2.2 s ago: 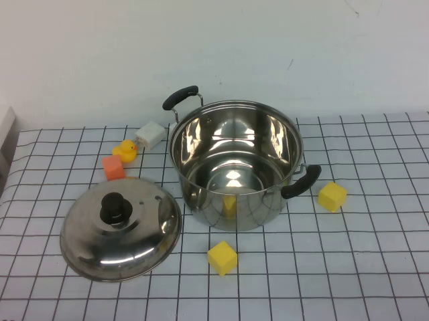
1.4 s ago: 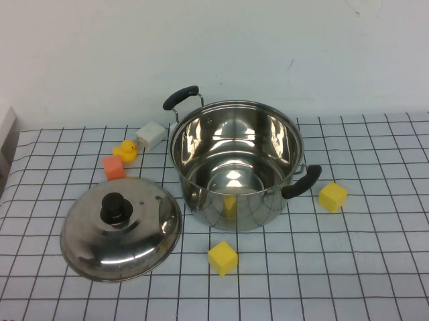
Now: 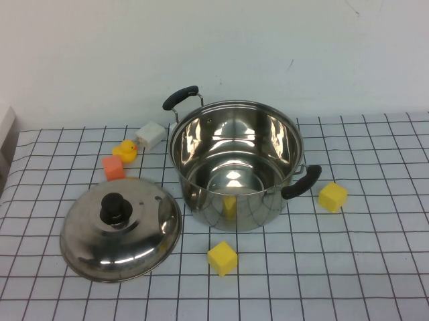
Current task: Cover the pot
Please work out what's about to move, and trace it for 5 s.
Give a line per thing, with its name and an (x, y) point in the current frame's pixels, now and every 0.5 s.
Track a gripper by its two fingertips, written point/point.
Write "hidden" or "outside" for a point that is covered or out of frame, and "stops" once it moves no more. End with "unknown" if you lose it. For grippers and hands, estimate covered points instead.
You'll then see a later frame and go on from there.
steel pot lid with black knob: (121, 229) (121, 229) (121, 229) (121, 229) (120, 228) (142, 209) (181, 177) (220, 145) (237, 136) (240, 140) (246, 144)
robot's left gripper: outside outside (60, 103)/(62, 103) (97, 167)/(129, 168) (109, 194)/(133, 196) (93, 172)/(111, 171) (135, 60)/(156, 60) (227, 88)/(246, 91) (243, 101)/(261, 104) (244, 104)/(263, 107) (251, 109)/(270, 112)

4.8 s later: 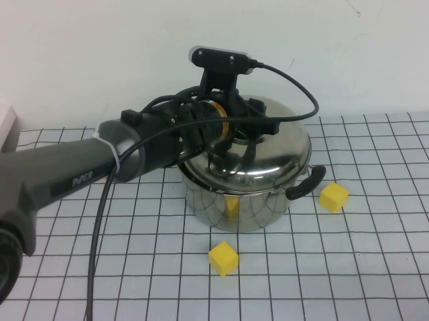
steel pot lid with black knob: (248, 144) (243, 144) (239, 144) stops
robot's left gripper: (253, 109)/(272, 112) (251, 110)/(270, 113) (240, 107)/(259, 109) (237, 107)/(260, 110) (231, 105)/(264, 112) (211, 21)/(244, 24) outside (44, 165)/(44, 165) (50, 218)/(50, 218) outside outside

